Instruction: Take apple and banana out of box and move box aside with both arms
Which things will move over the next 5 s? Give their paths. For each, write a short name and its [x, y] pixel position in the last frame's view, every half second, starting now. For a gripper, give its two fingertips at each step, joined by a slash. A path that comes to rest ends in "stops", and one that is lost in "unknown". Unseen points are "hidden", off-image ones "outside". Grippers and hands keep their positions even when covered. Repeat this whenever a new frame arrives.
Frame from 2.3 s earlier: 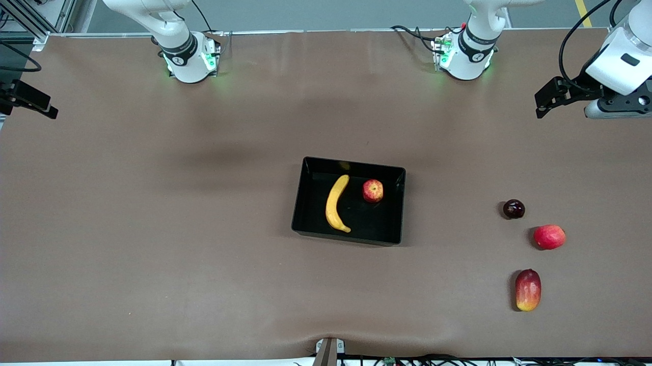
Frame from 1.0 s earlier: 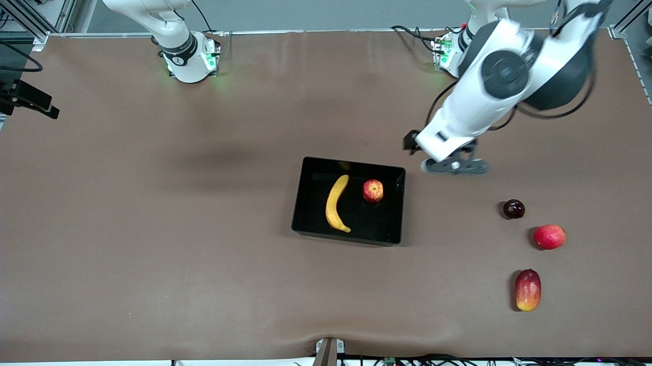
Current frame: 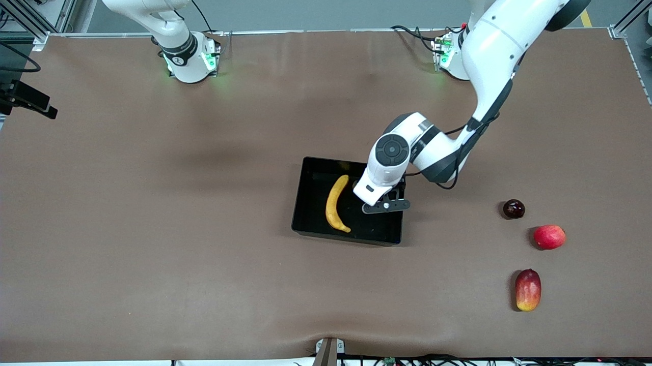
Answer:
small red-yellow apple: hidden hidden [400, 198] [439, 209] [480, 222] [481, 226] [477, 228] hidden [477, 228] stops
robot's left gripper: [363, 193]/[390, 190] [359, 193]/[383, 190] [366, 199]/[386, 196] [418, 212]/[441, 210] [481, 223]/[502, 223] [475, 230]/[494, 231] [466, 229]/[489, 230] [450, 219]/[482, 221] [365, 194]/[396, 196] [328, 196]/[356, 201] [321, 198]/[346, 202]
robot's right gripper: [13, 111]/[55, 115] [13, 111]/[55, 115] [22, 120]/[63, 124] [38, 135]/[77, 138] [39, 138]/[78, 143] [48, 150]/[85, 155] [62, 155]/[97, 160] [85, 161]/[116, 169] [105, 167]/[135, 176] [126, 172]/[155, 182] [147, 174]/[176, 185]

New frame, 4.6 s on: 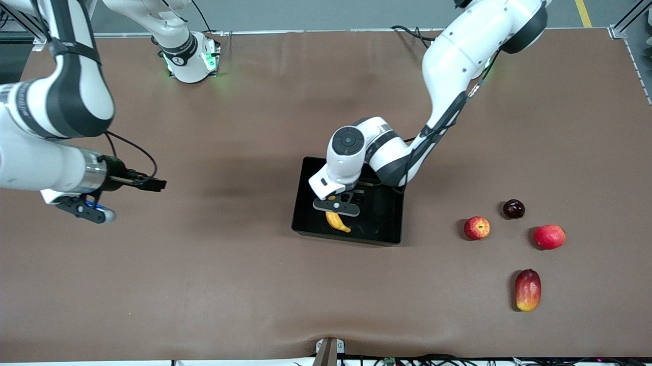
yellow banana: [336, 203] [336, 203] [338, 205] [383, 224] [452, 245] [494, 257] [496, 261] [498, 263] stops
black rectangular box: [349, 201] [349, 201] [349, 201] [348, 203] [348, 203] [348, 203] [346, 203] [344, 204] [338, 205] [294, 204] [218, 208]
robot's left gripper: [324, 198]/[351, 203] [322, 198]/[342, 202] [328, 203]/[338, 204] [360, 222]/[371, 222] [439, 236]/[452, 239] [498, 241]/[509, 247] [501, 247]/[511, 254] [490, 253]/[499, 260] [491, 251]/[511, 266] [509, 237]/[540, 252] [529, 209]/[567, 220]
robot's right gripper: [136, 174]/[165, 184] [151, 175]/[179, 186] [172, 174]/[200, 186] [204, 182]/[231, 193] [262, 191]/[287, 202] [286, 197]/[299, 201] [286, 202]/[298, 206] [282, 198]/[299, 203] [290, 200]/[292, 200] [239, 194]/[241, 195] [161, 198]/[162, 198]

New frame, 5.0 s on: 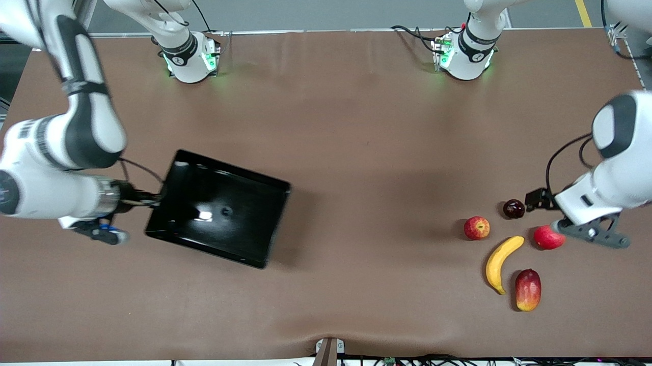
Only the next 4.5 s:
black rectangular box: [218, 208] [161, 192] [143, 192] [147, 198] stops
robot's left gripper: [529, 209]/[567, 220] [544, 172]/[589, 175] [553, 155]/[601, 157] [553, 141]/[601, 143] [550, 141]/[598, 143] [548, 140]/[594, 143] [548, 140]/[594, 143] [549, 140]/[596, 143] [547, 139]/[594, 142] [539, 132]/[583, 136]
robot's right gripper: [161, 198]/[162, 198] [103, 193]/[104, 193] [85, 198]/[87, 198] [89, 200]/[100, 201] [69, 204]/[95, 198] [16, 185]/[55, 174] [8, 117]/[50, 112] outside/[38, 101] [1, 100]/[42, 105] [13, 102]/[56, 106]

